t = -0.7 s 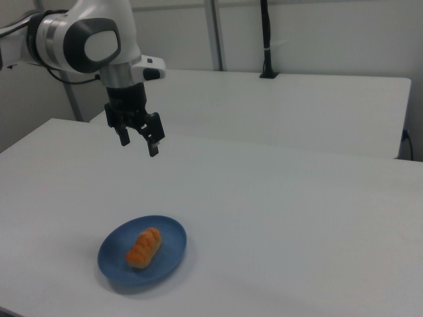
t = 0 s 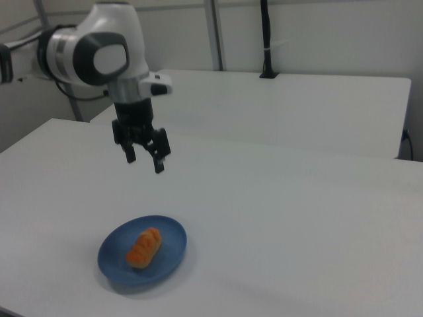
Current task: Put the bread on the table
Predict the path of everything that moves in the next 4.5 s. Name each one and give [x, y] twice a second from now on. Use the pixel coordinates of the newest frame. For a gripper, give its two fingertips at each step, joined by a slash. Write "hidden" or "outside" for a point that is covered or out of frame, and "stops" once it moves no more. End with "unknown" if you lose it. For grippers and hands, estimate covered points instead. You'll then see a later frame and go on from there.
golden bread roll: [144, 248] [144, 248] [144, 248] [145, 243] [148, 219] [163, 169] [187, 173] [192, 184] [191, 188] [191, 185]
gripper: [160, 170]/[134, 161] [166, 228]/[140, 222] [156, 247]/[132, 243] [150, 250]/[142, 249] [153, 223]/[149, 222] [165, 163]/[162, 162] [193, 167]/[190, 167] [194, 189]/[191, 188] [207, 188]/[189, 186] [211, 177]/[187, 175]

